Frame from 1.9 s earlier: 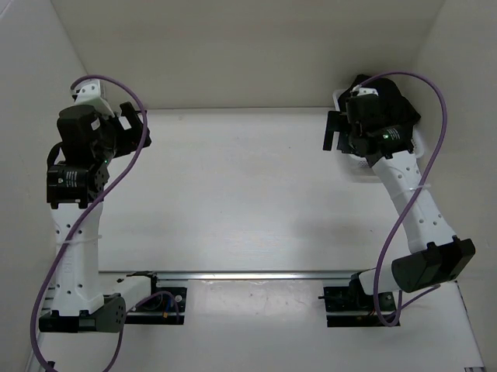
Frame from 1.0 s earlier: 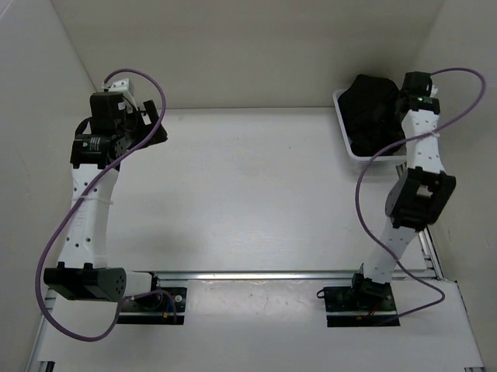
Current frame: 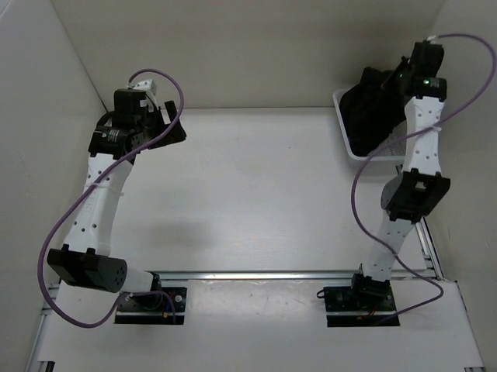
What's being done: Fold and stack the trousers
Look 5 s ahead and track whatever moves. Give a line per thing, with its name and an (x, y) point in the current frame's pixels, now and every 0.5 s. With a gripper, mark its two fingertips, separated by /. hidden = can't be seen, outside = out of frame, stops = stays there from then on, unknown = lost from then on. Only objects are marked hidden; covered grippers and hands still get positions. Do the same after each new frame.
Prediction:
black trousers: (374, 111) (351, 121) (253, 224) (249, 228) (243, 217) (224, 204) (216, 202) (216, 205) (215, 200) (234, 200) (250, 202)
robot's left gripper: (158, 140)/(184, 133) (149, 142)/(176, 132) (154, 159)/(182, 151) (196, 230)/(217, 226) (185, 150)/(185, 150) (166, 138)/(166, 138) (145, 141)/(169, 128) (118, 126)/(143, 107) (125, 137)/(150, 120) (137, 151)/(161, 135) (190, 197)/(191, 197)
robot's right gripper: (385, 87)/(385, 87) (350, 47)/(350, 47) (265, 140)/(292, 138) (262, 250)/(288, 239) (239, 253)/(242, 252) (267, 210)/(267, 210) (225, 236)/(250, 222) (192, 245)/(213, 232) (217, 230)/(217, 230) (320, 155)/(341, 158) (330, 191)/(332, 192)

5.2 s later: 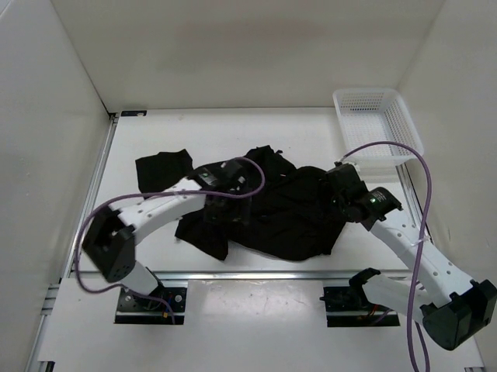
black trousers: (250, 202) (250, 201) (248, 197) (246, 193) (251, 198) (251, 198) (250, 198) (231, 166) (215, 147) (233, 187) (233, 188)
robot's left gripper: (220, 223)/(245, 223) (225, 209)/(225, 209) (202, 111)/(202, 111) (177, 120)/(201, 113) (167, 148)/(176, 145) (154, 206)/(173, 193) (165, 205)/(174, 198) (155, 139)/(155, 139) (123, 118)/(135, 108) (137, 165)/(137, 165) (126, 224)/(135, 207)
robot's right gripper: (315, 211)/(335, 214) (315, 204)/(337, 207) (316, 202)/(338, 205) (317, 205)/(346, 210) (319, 209)/(345, 214) (303, 240)/(323, 254) (303, 242)/(317, 255) (314, 190)/(314, 190) (333, 158)/(333, 158) (338, 215)/(338, 215) (340, 214)/(340, 214)

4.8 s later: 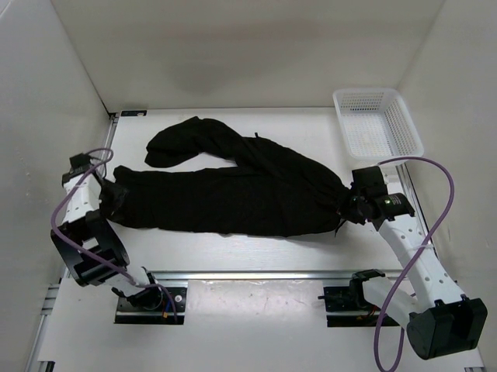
black trousers: (233, 188) (233, 188) (237, 186) (238, 191) (237, 201) (237, 202) (237, 202) (233, 198) (222, 203) (217, 205) (216, 205)
robot's left gripper: (124, 217)/(132, 203) (130, 225)/(137, 211) (123, 195)/(123, 195) (99, 209)/(114, 188) (142, 123)/(149, 120) (165, 148)/(185, 139) (178, 147)/(178, 147) (152, 104)/(152, 104) (134, 127)/(141, 124) (169, 149)/(192, 141) (178, 155)/(199, 149)
robot's right gripper: (341, 213)/(341, 213) (340, 214)/(340, 214) (342, 210)/(342, 210) (340, 214)/(364, 231) (347, 181)/(347, 181) (320, 182)/(338, 189) (307, 188)/(322, 194) (313, 199)/(316, 201) (316, 205)/(319, 206) (305, 161)/(319, 167) (323, 169)/(328, 172)

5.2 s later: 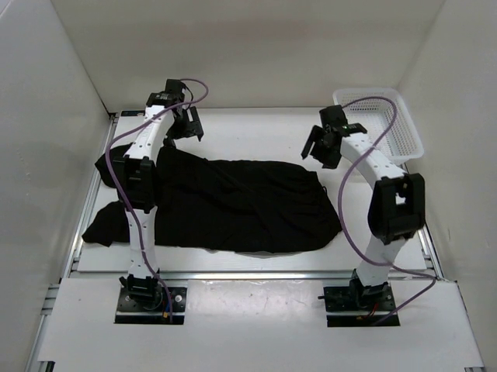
black trousers: (216, 205) (216, 205) (225, 205) (243, 208) (255, 212) (255, 212) (255, 212) (255, 212) (256, 211) (255, 209) (251, 209)
robot's left gripper: (175, 147)/(197, 140) (161, 164)/(171, 160) (167, 156)/(167, 156) (168, 129)/(173, 127) (168, 146)/(188, 137) (186, 146)/(186, 146) (172, 91)/(180, 87) (199, 150)/(217, 146) (202, 145)/(202, 145) (164, 139)/(170, 137) (160, 133)/(160, 133)
robot's right gripper: (305, 158)/(323, 166) (291, 167)/(308, 168) (307, 168)/(307, 168) (341, 186)/(341, 186) (341, 189)/(341, 189) stops

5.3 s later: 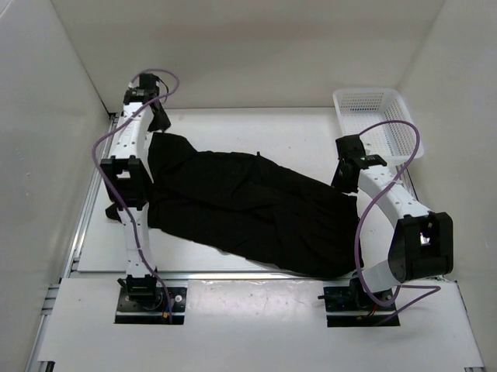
black trousers: (248, 208) (248, 208) (246, 207) (244, 206) (242, 206) (241, 198) (241, 198) (241, 198) (241, 198) (239, 198) (232, 197)
robot's left gripper: (147, 138)/(163, 131) (172, 156)/(185, 154) (149, 137)/(149, 137) (124, 132)/(129, 129) (168, 157)/(168, 157) (171, 155)/(177, 153) (166, 129)/(168, 128) (121, 194)/(128, 185) (121, 218)/(127, 208) (126, 214)/(126, 214) (95, 186)/(97, 183)
robot's right gripper: (341, 189)/(341, 189) (340, 191)/(340, 191) (343, 190)/(343, 190) (343, 184)/(343, 184) (343, 184)/(343, 184) (349, 165)/(349, 165) (367, 157)/(371, 160) (342, 212)/(358, 222) (334, 209)/(353, 220) (329, 210)/(348, 224) (327, 232)/(343, 250)

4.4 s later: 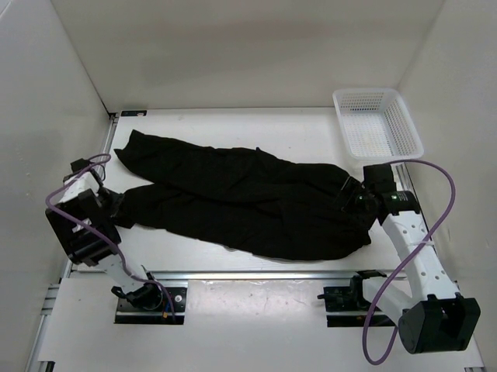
black trousers: (241, 198) (233, 197) (228, 198) (228, 198) (224, 197) (232, 199) (232, 198) (234, 192) stops
robot's left gripper: (126, 215)/(127, 213) (99, 188)/(99, 188) (94, 199)/(103, 182) (110, 202)/(121, 186) (113, 187)/(122, 175) (131, 215)/(138, 203) (146, 207)/(152, 199) (146, 187)/(151, 180) (122, 178)/(130, 169) (119, 222)/(130, 207) (113, 220)/(122, 207)
robot's right gripper: (330, 208)/(350, 221) (327, 231)/(343, 248) (324, 241)/(340, 258) (320, 244)/(331, 257) (340, 229)/(340, 229) (360, 231)/(360, 231) (360, 228)/(360, 228) (361, 229)/(361, 229) (359, 228)/(359, 228) (356, 227)/(356, 227) (355, 225)/(355, 225)

